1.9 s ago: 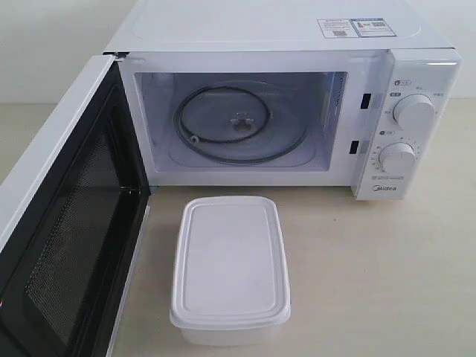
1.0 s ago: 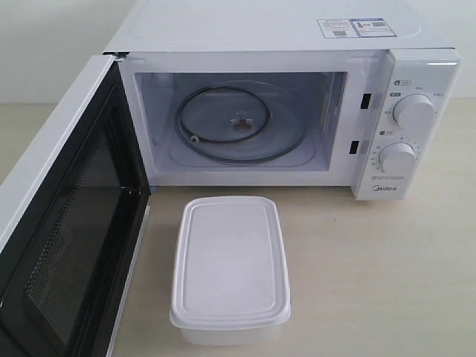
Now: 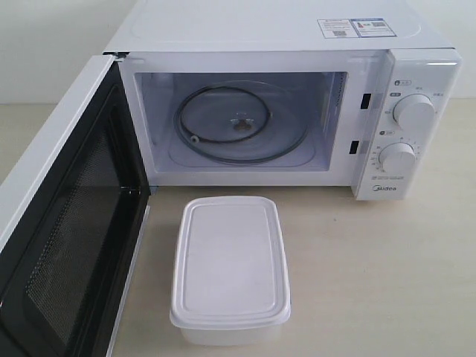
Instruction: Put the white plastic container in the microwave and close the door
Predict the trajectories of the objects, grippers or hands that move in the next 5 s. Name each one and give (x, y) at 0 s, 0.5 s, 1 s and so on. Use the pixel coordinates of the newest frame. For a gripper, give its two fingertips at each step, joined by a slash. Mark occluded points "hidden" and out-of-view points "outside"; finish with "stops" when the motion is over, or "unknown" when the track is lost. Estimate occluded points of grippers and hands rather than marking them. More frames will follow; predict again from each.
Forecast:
robot's right gripper: outside outside outside outside outside outside (422, 150)/(422, 150) (335, 213)/(335, 213) (297, 251)/(298, 251) (313, 245)/(313, 245) (316, 272)/(316, 272)

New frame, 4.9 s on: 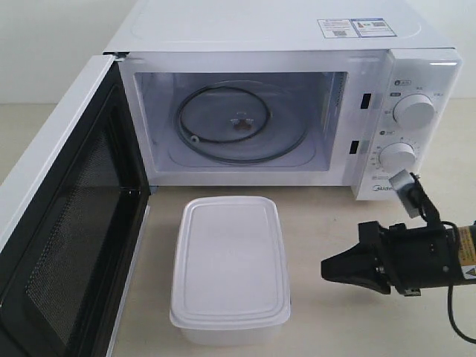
white plastic container: (231, 270) (231, 270) (231, 270) (231, 270) (230, 269) (230, 268) (223, 241) (229, 199) (237, 152) (237, 127) (235, 114)
robot's right gripper: (323, 269)/(323, 269) (302, 248)/(302, 248) (292, 247)/(306, 264) (274, 263)/(291, 278) (270, 256)/(286, 273) (277, 263)/(281, 267) (274, 258)/(278, 261) (283, 203)/(286, 207) (261, 169)/(265, 174) (285, 143)/(287, 150) (253, 119)/(256, 126)

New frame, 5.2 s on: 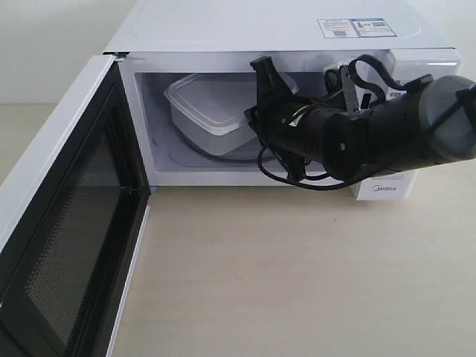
white plastic container: (231, 109) (231, 105) (234, 109) (239, 115) (244, 122) (245, 123) (245, 123) (245, 119) (245, 115) stops
robot's right gripper: (251, 113)/(253, 120) (253, 104)/(256, 109) (255, 110)/(258, 116) (250, 100)/(261, 121) (249, 108)/(256, 116) (264, 168)/(265, 168) (252, 175)/(252, 175) (239, 147)/(239, 147) (248, 156)/(248, 156) (300, 192)/(300, 192) (395, 183)/(395, 183)

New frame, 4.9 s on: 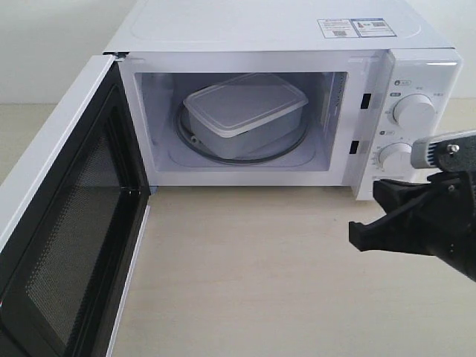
microwave door: (68, 227) (68, 227) (68, 227) (68, 227) (68, 227) (68, 227) (68, 227) (68, 227) (69, 227) (91, 230) (181, 232)
robot's left gripper: outside outside outside outside outside outside outside outside outside (23, 218)/(26, 219) (150, 192)/(153, 193)
robot's right gripper: (377, 187)/(377, 187) (439, 162)/(439, 162) (436, 169)/(436, 169) (436, 170)/(436, 170) (437, 167)/(437, 167) (438, 166)/(438, 166) (438, 166)/(438, 166) (438, 166)/(438, 166) (435, 171)/(436, 171) (446, 163)/(446, 163) (453, 133)/(453, 133)

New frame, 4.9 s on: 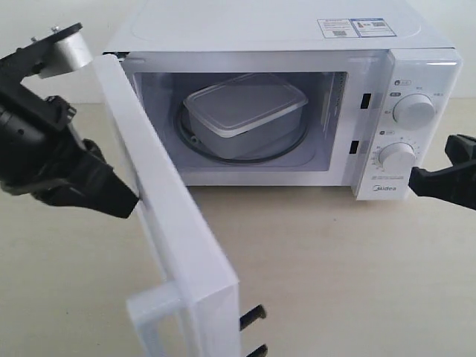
microwave door: (173, 238) (214, 209) (248, 184) (251, 174) (252, 159) (253, 144) (251, 135) (251, 134) (251, 134) (250, 132) (248, 129)
robot's left gripper: (128, 211)/(130, 212) (181, 153)/(184, 153) (187, 132)/(190, 132) (191, 135)/(194, 136) (191, 121)/(194, 121) (187, 104)/(189, 104) (185, 108)/(188, 108) (183, 97)/(186, 98) (50, 112)/(53, 112) outside outside
robot's right gripper: (454, 142)/(454, 142) outside outside (430, 90)/(430, 90) (405, 96)/(405, 95) (380, 120)/(380, 120) (353, 151)/(353, 151) (361, 106)/(361, 106) (321, 92)/(321, 92) (335, 89)/(335, 89) (335, 102)/(335, 102)

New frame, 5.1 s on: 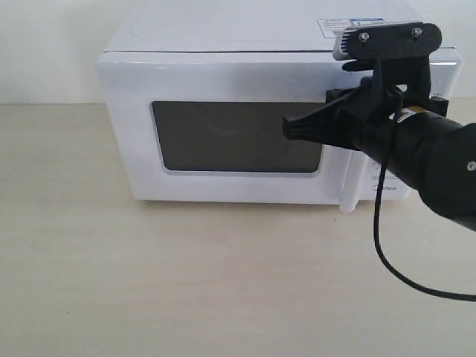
robot's right gripper: (331, 97)/(331, 97) (322, 87)/(323, 87) (390, 117)/(390, 117) (408, 115)/(408, 115) (414, 107)/(414, 107) outside outside outside outside outside outside

